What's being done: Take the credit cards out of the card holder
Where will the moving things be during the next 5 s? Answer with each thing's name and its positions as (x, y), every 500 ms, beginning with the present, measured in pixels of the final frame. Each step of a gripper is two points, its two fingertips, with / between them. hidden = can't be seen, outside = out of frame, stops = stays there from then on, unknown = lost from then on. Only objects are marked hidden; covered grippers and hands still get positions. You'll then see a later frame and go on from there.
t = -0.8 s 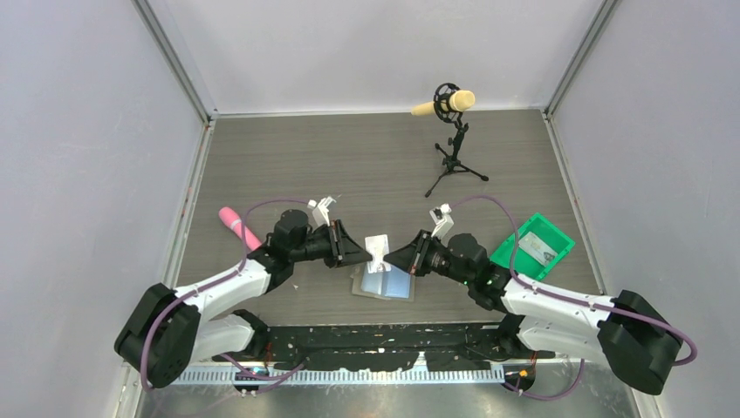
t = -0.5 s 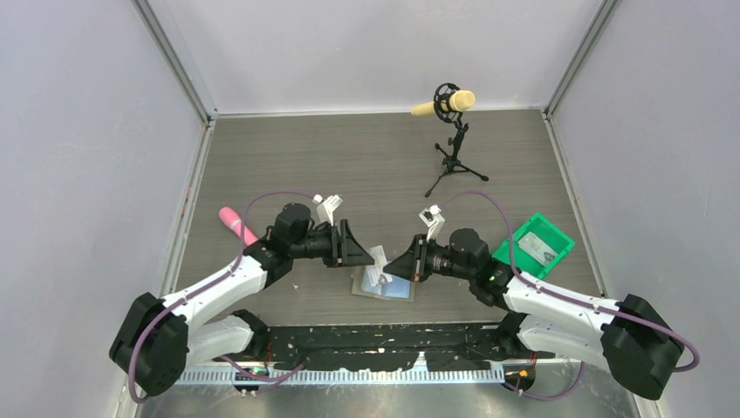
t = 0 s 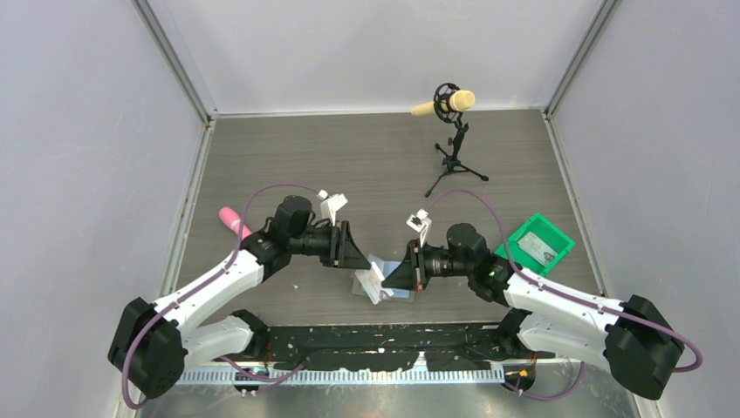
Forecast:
white credit card: (373, 283) (381, 277) (389, 262) (395, 245) (395, 239) (442, 210) (517, 220) (546, 237) (544, 249) stops
robot's left gripper: (364, 264)/(370, 265) (372, 267)/(372, 267) (382, 244)/(382, 244) (383, 231)/(383, 231) (377, 233)/(381, 229) (362, 243)/(380, 237) (353, 266)/(373, 263) (345, 284)/(365, 284) (340, 286)/(360, 288) stops
robot's right gripper: (383, 284)/(383, 284) (383, 285)/(387, 282) (397, 261)/(404, 261) (405, 253)/(409, 255) (407, 247)/(408, 247) (451, 216)/(451, 217) (517, 219)/(518, 220) (548, 236)/(549, 236) (543, 244)/(543, 245) (541, 241)/(541, 241) (540, 239)/(541, 239)

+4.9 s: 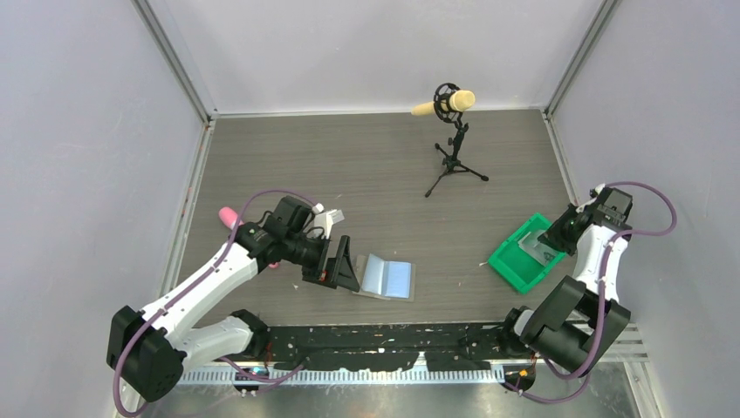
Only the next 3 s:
robot's left gripper: (337, 286)/(359, 288) (336, 286)/(359, 287) (334, 285)/(357, 287) (330, 281)/(355, 283) (320, 250)/(348, 255) (314, 238)/(341, 243) (311, 240)/(338, 244)
robot's right gripper: (540, 239)/(541, 239) (540, 241)/(542, 243) (552, 237)/(556, 242) (550, 216)/(556, 221) (460, 216)/(473, 219) (440, 245)/(470, 243) (442, 238)/(470, 239)

